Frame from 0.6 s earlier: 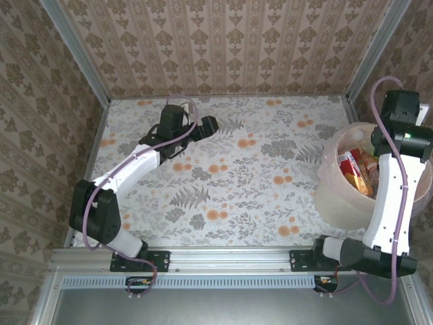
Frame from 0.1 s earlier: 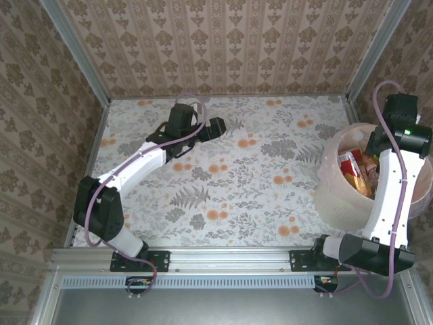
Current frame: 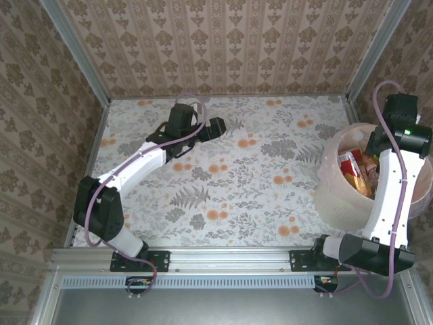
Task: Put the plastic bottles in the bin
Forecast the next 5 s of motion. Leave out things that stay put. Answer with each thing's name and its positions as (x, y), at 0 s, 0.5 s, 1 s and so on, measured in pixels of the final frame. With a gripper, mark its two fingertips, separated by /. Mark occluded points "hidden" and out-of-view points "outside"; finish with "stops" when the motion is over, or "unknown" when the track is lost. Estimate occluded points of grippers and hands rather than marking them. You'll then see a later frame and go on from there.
cream bin with liner: (372, 176) (372, 176) (372, 176) (370, 176) (370, 176) (370, 176) (370, 176) (377, 178) (382, 179) stops
clear bottle with red cap: hidden hidden hidden hidden (392, 163) (391, 163) (390, 163) (399, 165) (405, 167) stops
green plastic bottle: (378, 159) hidden hidden (372, 154) hidden (373, 152) (373, 152) (380, 153) (385, 154) stops
clear pinkish bottle: hidden hidden (351, 159) (349, 160) hidden (349, 160) (349, 160) (358, 166) (364, 169) stops
red and gold labelled bottle: (354, 175) (350, 176) (347, 177) (344, 177) (344, 177) hidden hidden hidden hidden hidden hidden
clear bottle with orange label: hidden hidden hidden hidden (397, 188) (397, 188) (397, 188) (405, 189) (412, 190) stops
clear bottle with amber label: (372, 173) (368, 175) (364, 178) (363, 177) hidden (366, 173) (366, 173) (375, 177) (382, 179) stops
robot's left gripper: (203, 133)/(223, 126) (202, 133)/(222, 128) (203, 133)/(223, 128) (190, 131)/(211, 125) (161, 130)/(183, 122) (136, 137)/(159, 126) (115, 157)/(139, 145) (106, 167)/(129, 156) (117, 158)/(140, 153) (127, 158)/(150, 155) (126, 156)/(149, 153)
robot's right gripper: (382, 151)/(413, 159) (390, 158)/(409, 164) (383, 164)/(398, 170) (376, 143)/(400, 152) (323, 104)/(348, 107) (244, 117)/(270, 110) (251, 143)/(274, 140) (283, 148)/(306, 152) (299, 151)/(322, 156) (296, 150)/(320, 152) (290, 153)/(312, 154)

